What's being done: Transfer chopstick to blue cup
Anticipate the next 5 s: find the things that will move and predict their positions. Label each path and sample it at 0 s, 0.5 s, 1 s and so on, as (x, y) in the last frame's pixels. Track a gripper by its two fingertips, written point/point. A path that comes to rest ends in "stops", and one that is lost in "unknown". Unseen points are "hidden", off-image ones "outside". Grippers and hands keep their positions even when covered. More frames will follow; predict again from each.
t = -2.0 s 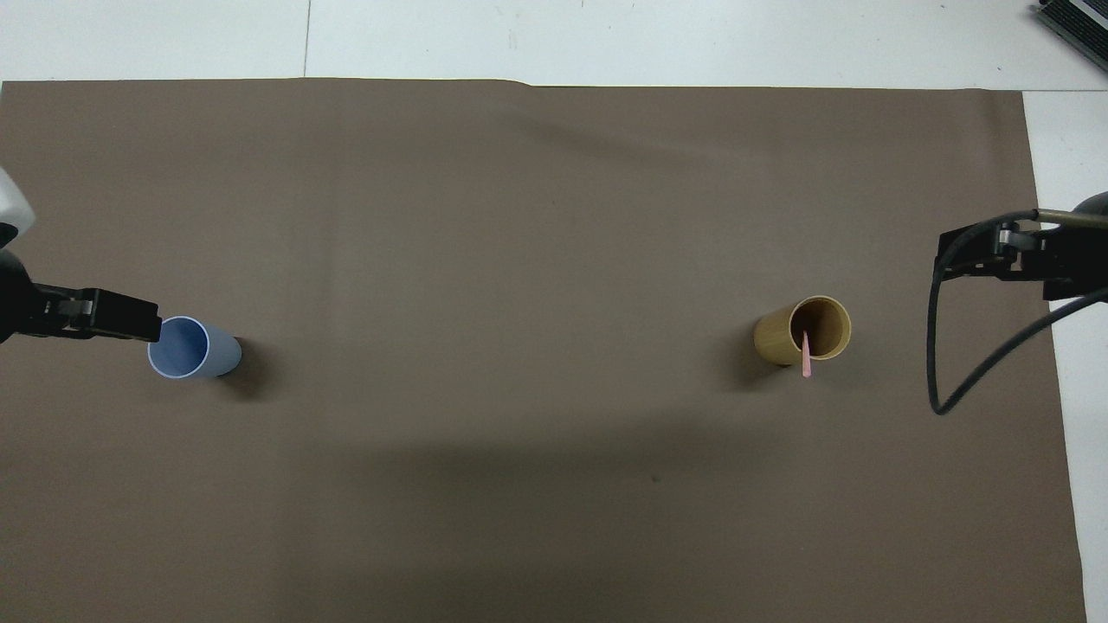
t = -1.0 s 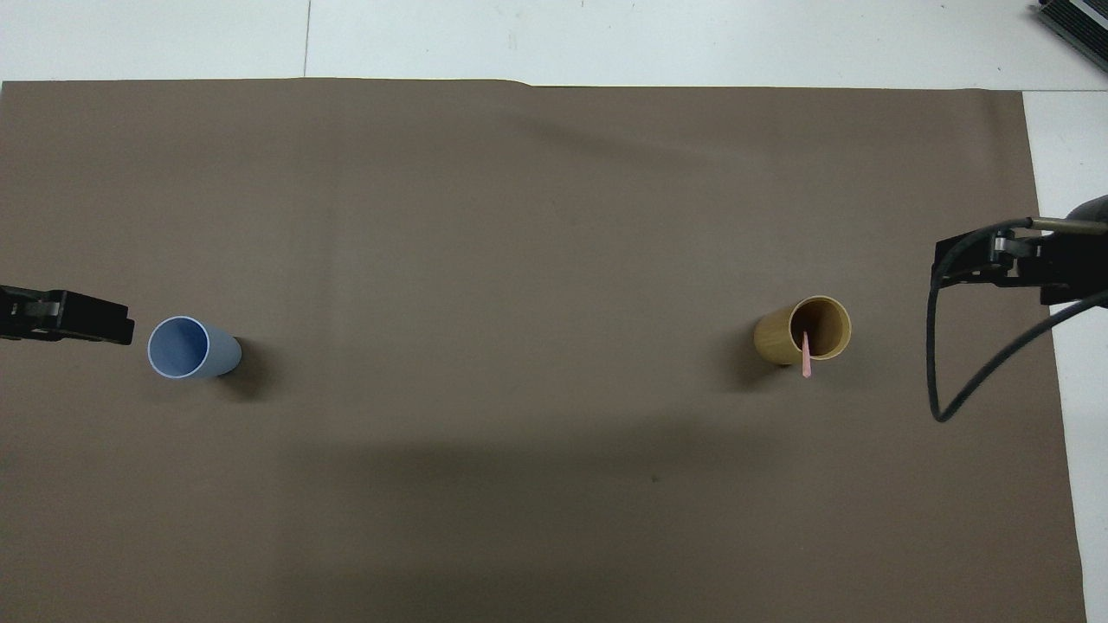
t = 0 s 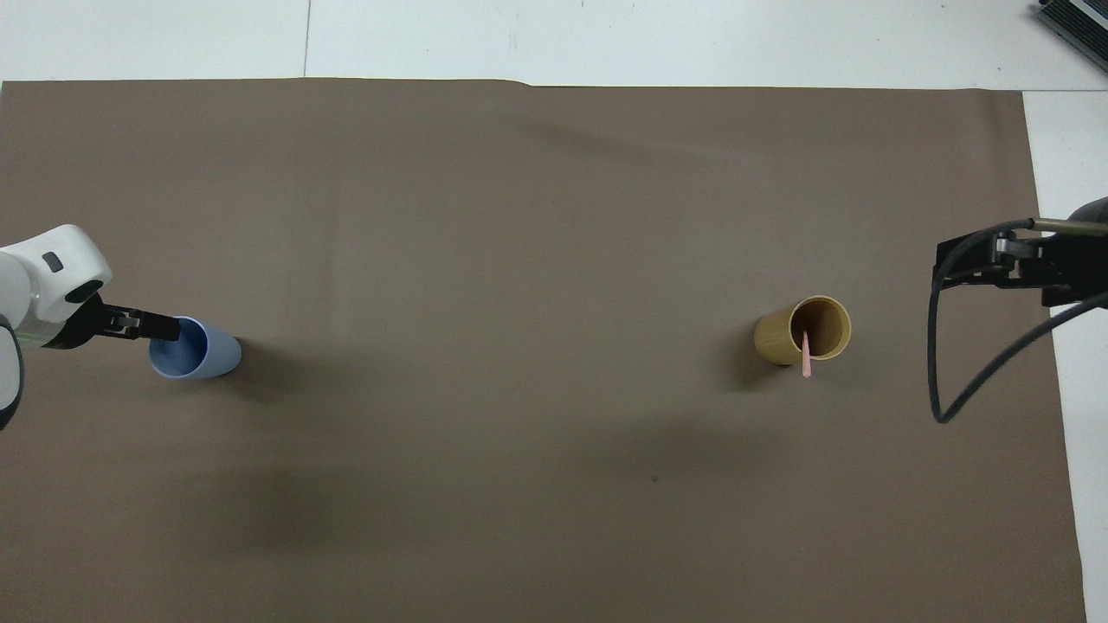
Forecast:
blue cup: (192, 350) (192, 349) (197, 334) (220, 333) (360, 333) (462, 346) stops
robot's left gripper: (170, 330)/(101, 323) (169, 331)/(120, 324) (163, 330)/(155, 329) (173, 327)/(169, 326) (351, 335)/(347, 335) (435, 346)/(431, 346) (431, 342)/(427, 343) (447, 340)/(411, 344) (414, 322)/(340, 327) (237, 302)/(149, 303) (147, 301)/(47, 301)
robot's right gripper: (1044, 293)/(940, 278) (1041, 291)/(938, 276) (1038, 292)/(936, 277) (1038, 292)/(935, 277) (1038, 292)/(935, 277) (1031, 295)/(930, 280) (987, 299)/(889, 289) (934, 309)/(845, 302) (859, 348)/(776, 347) (847, 373)/(773, 378) (822, 376)/(785, 380)

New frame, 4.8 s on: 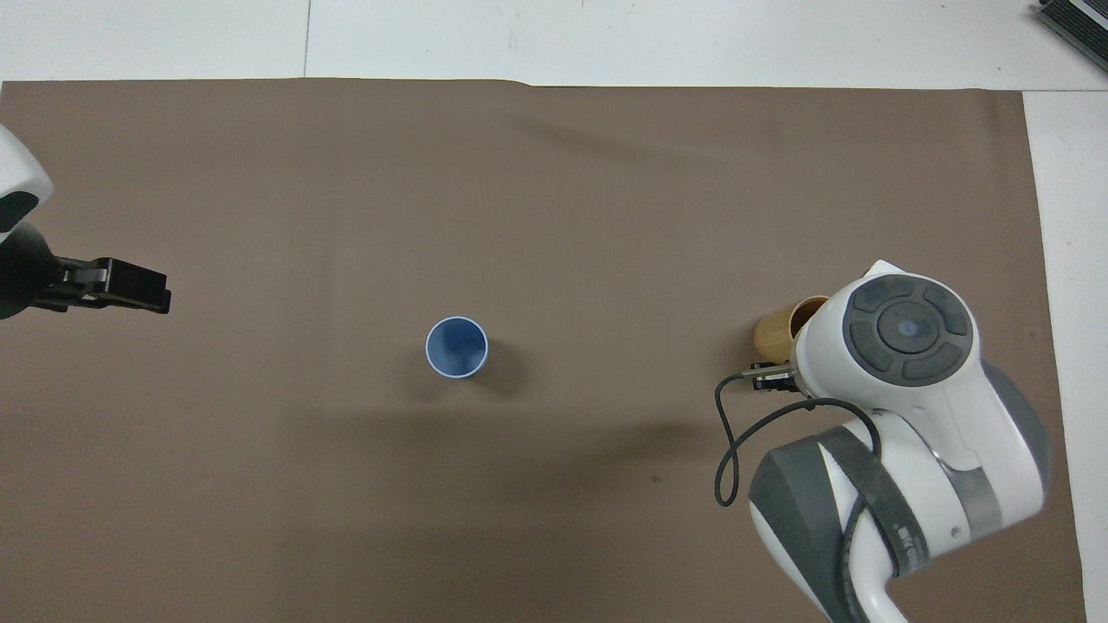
pink chopstick: hidden hidden hidden (817, 324) (840, 320) (835, 323) (741, 349) hidden hidden hidden hidden
robot's left gripper: (159, 300)/(62, 300) (136, 305)/(36, 306) (115, 310)/(14, 306) stops
robot's right gripper: (836, 375)/(780, 380) (809, 376)/(801, 376) (816, 368)/(808, 368) (835, 356)/(826, 355) (886, 354)/(877, 352) (885, 362)/(875, 359) (779, 396)/(770, 391) (576, 398)/(568, 390) (428, 375)/(421, 368) (422, 380)/(415, 373) (429, 365)/(422, 359)

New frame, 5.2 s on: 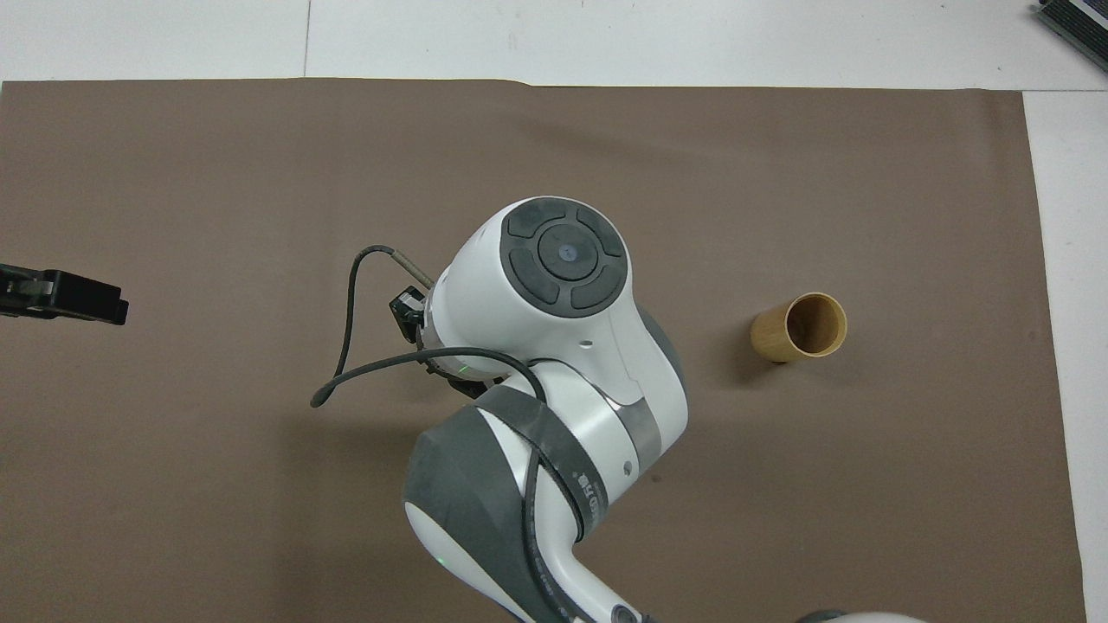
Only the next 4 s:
robot's right gripper: (432, 364)/(426, 358) (438, 366)/(433, 360) (450, 377)/(418, 344) (474, 362)/(418, 300) (641, 311)/(574, 251) (815, 331)/(725, 294) (927, 310)/(833, 295) (993, 291)/(893, 275) (1009, 294)/(909, 284)

